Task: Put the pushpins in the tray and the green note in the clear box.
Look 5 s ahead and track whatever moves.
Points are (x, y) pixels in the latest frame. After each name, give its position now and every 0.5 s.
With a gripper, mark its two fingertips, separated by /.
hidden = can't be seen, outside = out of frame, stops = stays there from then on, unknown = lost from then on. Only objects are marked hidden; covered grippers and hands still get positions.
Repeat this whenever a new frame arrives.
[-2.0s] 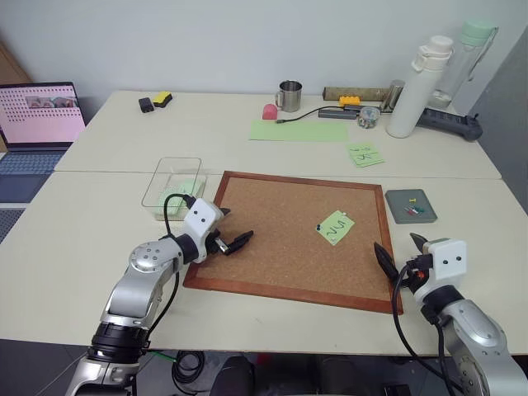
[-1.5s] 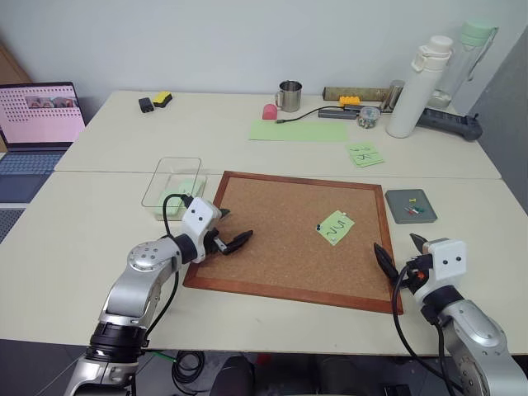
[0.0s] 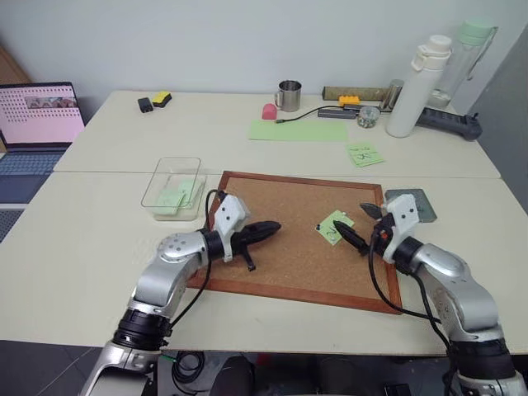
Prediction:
white pushpin: (344, 214) (346, 215) hidden hidden hidden hidden hidden hidden hidden (400, 202) (400, 202)
left gripper: (279, 224)/(280, 226) (280, 238)/(281, 241) (280, 240)/(282, 243) (281, 239)/(282, 242) (282, 240)/(283, 242) (282, 241)/(283, 243) (281, 242)/(282, 245) stops
right gripper: (333, 221)/(360, 205) (321, 221)/(346, 207) (332, 214)/(341, 209) (335, 197)/(339, 194) (377, 183)/(380, 180) (395, 188)/(400, 185) (381, 195)/(389, 191) (352, 214)/(361, 209) (337, 224)/(343, 219) (323, 233)/(325, 230) (328, 221)/(329, 219)

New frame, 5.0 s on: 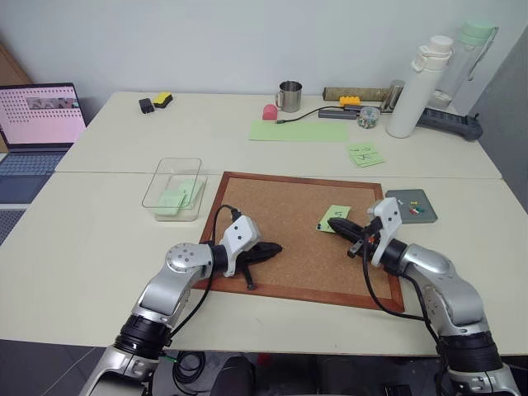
green note: (333, 220) (334, 223) (334, 222) (334, 222) (333, 222) (333, 222) (332, 215) (324, 208) (308, 210) (291, 209) (288, 212)
left gripper: (280, 246)/(282, 248) (281, 246)/(283, 248) (281, 246)/(282, 248) (281, 246)/(282, 248) (280, 246)/(281, 248) (280, 246)/(281, 249) (279, 246)/(280, 249) (282, 240)/(283, 243) (289, 226)/(290, 228) (296, 213)/(297, 215) (293, 212)/(293, 214)
right gripper: (328, 221)/(329, 219) (390, 181)/(393, 178) (381, 193)/(386, 188) (347, 209)/(357, 200) (313, 226)/(325, 214) (306, 226)/(315, 219) (309, 217)/(311, 215) (303, 214)/(304, 212) (288, 226)/(288, 223) (271, 234)/(271, 230) (272, 233)/(272, 228)

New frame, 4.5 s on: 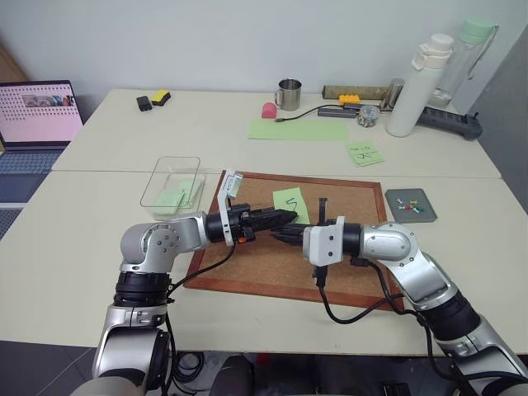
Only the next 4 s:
green note: (291, 209) (288, 212) (284, 215) (299, 207) (325, 217) (323, 219) (221, 143) (161, 170) (172, 189)
left gripper: (296, 213)/(297, 215) (293, 212)/(293, 214) (289, 210)/(290, 213) (306, 203)/(307, 205) (331, 215)/(332, 218) (328, 218)/(329, 220) (226, 139)/(228, 141) (158, 160)/(171, 159) (163, 170)/(191, 165)
right gripper: (271, 234)/(271, 230) (272, 233)/(272, 228) (273, 231)/(273, 226) (361, 172)/(364, 169) (405, 192)/(408, 190) (409, 185)/(424, 185) (345, 177)/(356, 166) (317, 190)/(325, 174) (319, 191)/(328, 176)

